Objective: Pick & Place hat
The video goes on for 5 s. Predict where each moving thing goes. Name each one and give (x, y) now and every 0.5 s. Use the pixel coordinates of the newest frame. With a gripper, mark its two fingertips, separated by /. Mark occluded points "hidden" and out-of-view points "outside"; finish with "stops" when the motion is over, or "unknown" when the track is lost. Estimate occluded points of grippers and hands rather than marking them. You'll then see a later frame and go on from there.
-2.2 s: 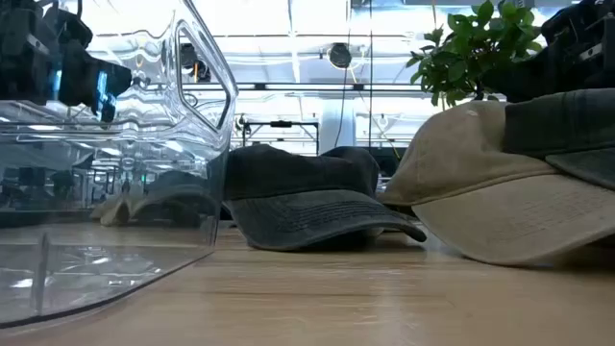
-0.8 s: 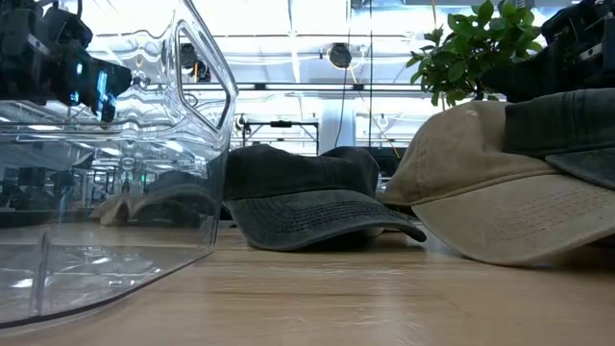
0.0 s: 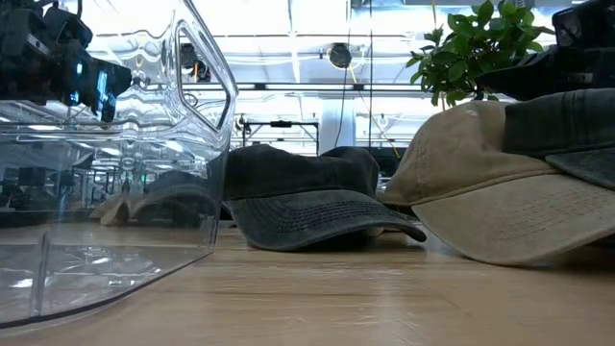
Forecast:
tan baseball cap: (504, 184) (504, 184) (504, 184) (504, 184) (504, 184) (504, 184) (504, 184) (504, 185) (506, 192) (463, 135) (383, 77)
dark gray baseball cap: (588, 142) (588, 142) (588, 142) (588, 142) (588, 142) (588, 142) (588, 142) (588, 142) (590, 143) (577, 188) (579, 214)
robot's right gripper: (480, 79)/(480, 79) (480, 77)/(480, 77) (480, 78)/(480, 78) (471, 37)/(471, 37) outside (378, 11)/(379, 12) (423, 20)/(422, 43) (484, 100)/(469, 127) (490, 154)/(482, 161) (454, 80)/(454, 80) (379, 28)/(379, 28)

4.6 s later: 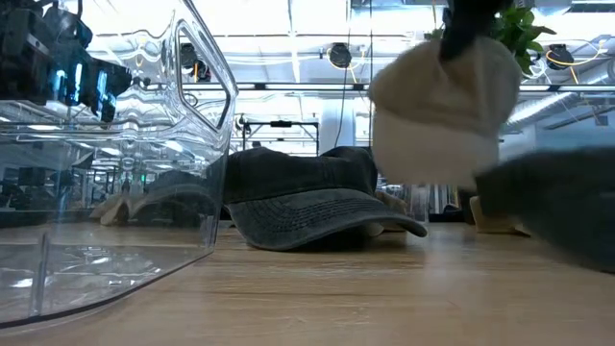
tan baseball cap: (445, 112) (368, 68) (363, 109) (364, 150) (363, 171) (365, 177) stops
robot's left gripper: (144, 79)/(141, 76) (144, 79)/(141, 76) (144, 79)/(141, 76) (144, 79)/(141, 76) (144, 80)/(141, 76) (144, 80)/(141, 76) (144, 80)/(141, 76) (144, 80)/(141, 76) (144, 79)/(141, 76) (146, 71)/(143, 67) (165, 87)/(165, 86)
robot's right gripper: (444, 60)/(444, 60) (363, 33)/(363, 33) (349, 77)/(349, 77) (364, 130)/(364, 130) (364, 149)/(364, 149) (354, 136)/(354, 135) (354, 136)/(354, 132) (354, 88)/(358, 86) (339, 38)/(340, 39) (395, 109)/(395, 109) (431, 119)/(431, 119)

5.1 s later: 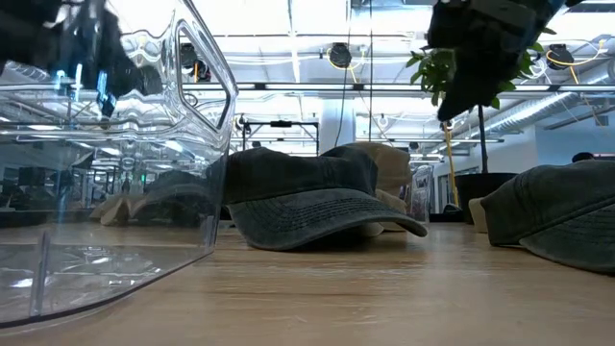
dark gray baseball cap: (183, 199) (183, 199) (183, 199) (183, 199) (183, 199) (183, 200) (192, 171) (208, 122) (192, 61) (165, 21) (125, 75)
robot's left gripper: (173, 87)/(173, 87) (211, 83)/(211, 83) (206, 108)/(215, 104) (165, 141)/(192, 135) (157, 177)/(186, 170) (163, 187)/(177, 184) (189, 145)/(189, 145) (197, 74)/(198, 74) outside outside outside
robot's right gripper: (440, 119)/(440, 119) (470, 130)/(470, 130) (466, 131)/(466, 131) (453, 128)/(453, 128) (450, 128)/(450, 128) (449, 128)/(449, 128) (449, 128)/(449, 128) (449, 128)/(449, 128) (449, 128)/(449, 128) (448, 126)/(448, 126) (436, 109)/(436, 109)

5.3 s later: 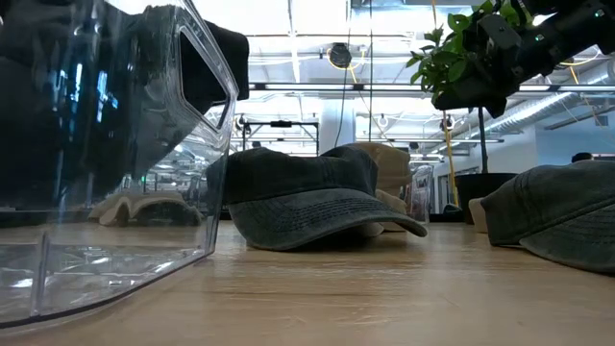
dark gray baseball cap: (101, 108) (99, 127) (99, 135) (99, 138) stops
robot's left gripper: outside (43, 18)/outside (60, 35)/outside (50, 67)/(21, 21) (97, 37)/(96, 13) (192, 49)/(193, 48) (212, 89)/(213, 89) (216, 126)/(216, 126) (211, 135)/(211, 135) (220, 128)/(220, 128) (222, 126)/(222, 126)
robot's right gripper: (433, 105)/(433, 105) (434, 106)/(434, 106) (434, 107)/(434, 107) (434, 106)/(434, 106) (434, 106)/(434, 106) (433, 105)/(433, 105) (433, 105)/(433, 105) (417, 82)/(417, 82) (475, 131)/(475, 132) (587, 182)/(581, 181) (571, 205)/(566, 202)

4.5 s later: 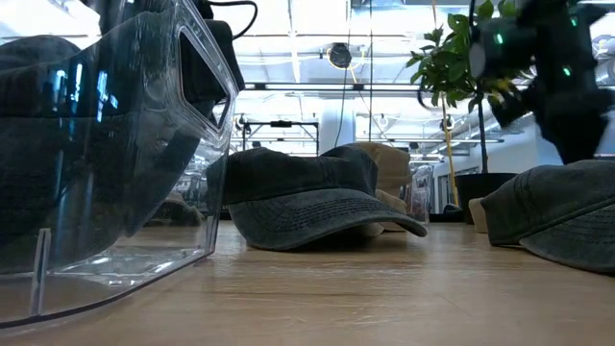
tan baseball cap: (538, 206) (539, 207) (536, 207) (523, 204) (481, 172) (386, 117) (348, 120) (355, 148) (358, 155) stops
robot's right gripper: (587, 182)/(581, 181) (571, 205)/(566, 202) (585, 239)/(582, 234) (580, 250)/(580, 250) (499, 165)/(499, 165) (384, 59)/(384, 59) (355, 87)/(355, 87) (358, 125)/(359, 125) (360, 137)/(367, 137) (370, 86)/(384, 95) (424, 89)/(425, 90)

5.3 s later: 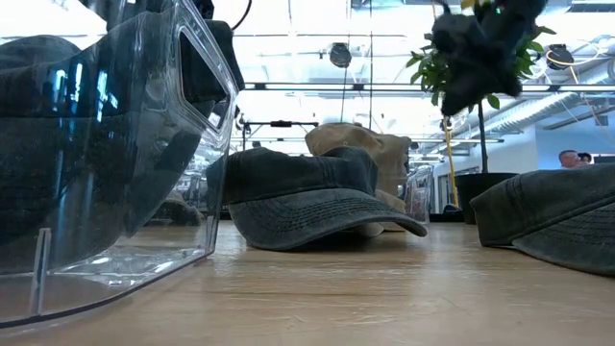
dark gray baseball cap: (98, 141) (98, 141) (98, 141) (98, 141) (88, 144) (85, 150) (85, 151) (85, 154) stops
dark gray baseball cap: (310, 197) (310, 197) (310, 197) (311, 199) (310, 196) (289, 126) (214, 21) (101, 55) (104, 65) (107, 75) (108, 79)
robot's left gripper: (237, 115)/(238, 112) (236, 115)/(238, 108) (231, 136)/(235, 122) (250, 172)/(258, 162) (261, 162)/(261, 161) (269, 55)/(269, 55) outside outside outside outside outside
robot's right gripper: (443, 118)/(445, 120) (463, 138)/(463, 139) (466, 139)/(466, 139) (467, 134)/(467, 134) (464, 128)/(464, 128) (460, 126)/(460, 126) (461, 126)/(461, 126) (451, 119)/(451, 119) (446, 115)/(446, 115) stops

